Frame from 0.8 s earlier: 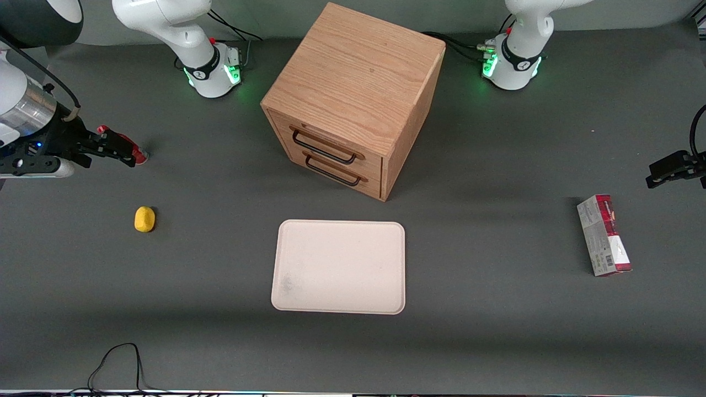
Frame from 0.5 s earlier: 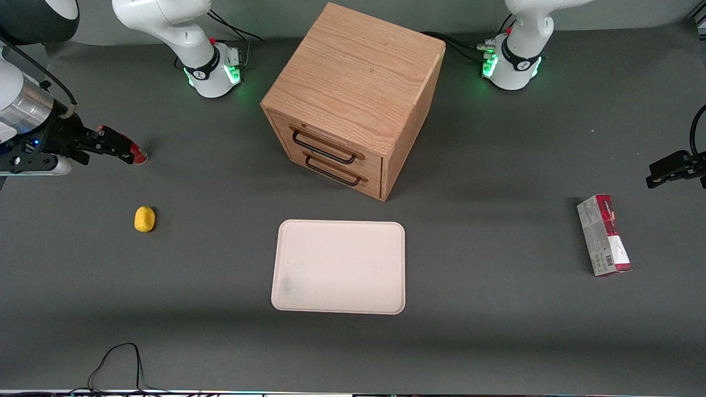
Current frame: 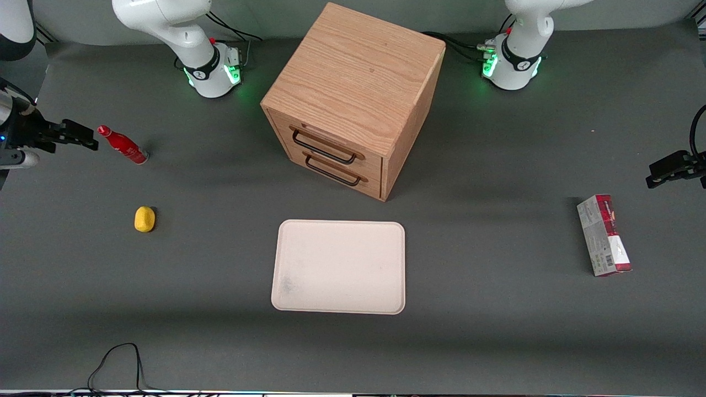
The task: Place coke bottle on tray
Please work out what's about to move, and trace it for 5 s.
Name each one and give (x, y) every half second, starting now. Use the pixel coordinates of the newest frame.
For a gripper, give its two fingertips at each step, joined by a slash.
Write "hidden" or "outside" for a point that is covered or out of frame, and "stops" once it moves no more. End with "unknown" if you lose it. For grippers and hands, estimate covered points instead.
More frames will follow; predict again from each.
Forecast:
red coke bottle: (126, 147) (126, 147) (126, 147) (126, 147) (128, 147) (127, 151) (137, 178) (162, 206) (237, 242) (275, 281) (288, 290)
gripper: (59, 150)/(98, 148) (61, 130)/(94, 128) (91, 136)/(119, 133) (100, 138)/(123, 135) (109, 138)/(119, 137) (107, 143)/(118, 141) (100, 161)/(113, 158) (131, 198)/(146, 194) (218, 239)/(232, 234) (261, 281)/(273, 275) (271, 287)/(283, 282)

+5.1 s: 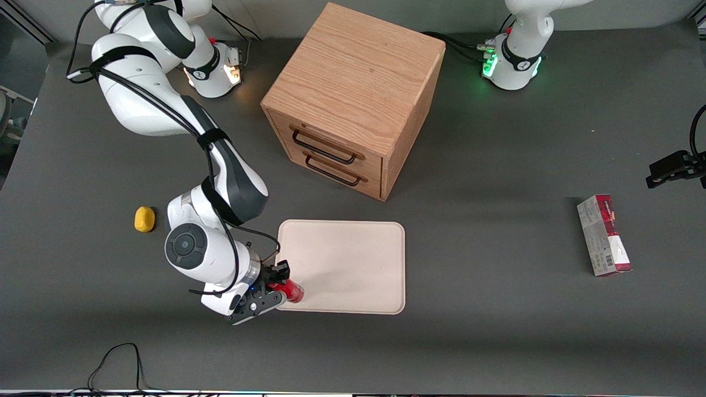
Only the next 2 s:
gripper: (271, 287)/(283, 282) (270, 291)/(284, 284) (253, 297)/(286, 283) (168, 272)/(204, 264) (99, 187)/(137, 186)

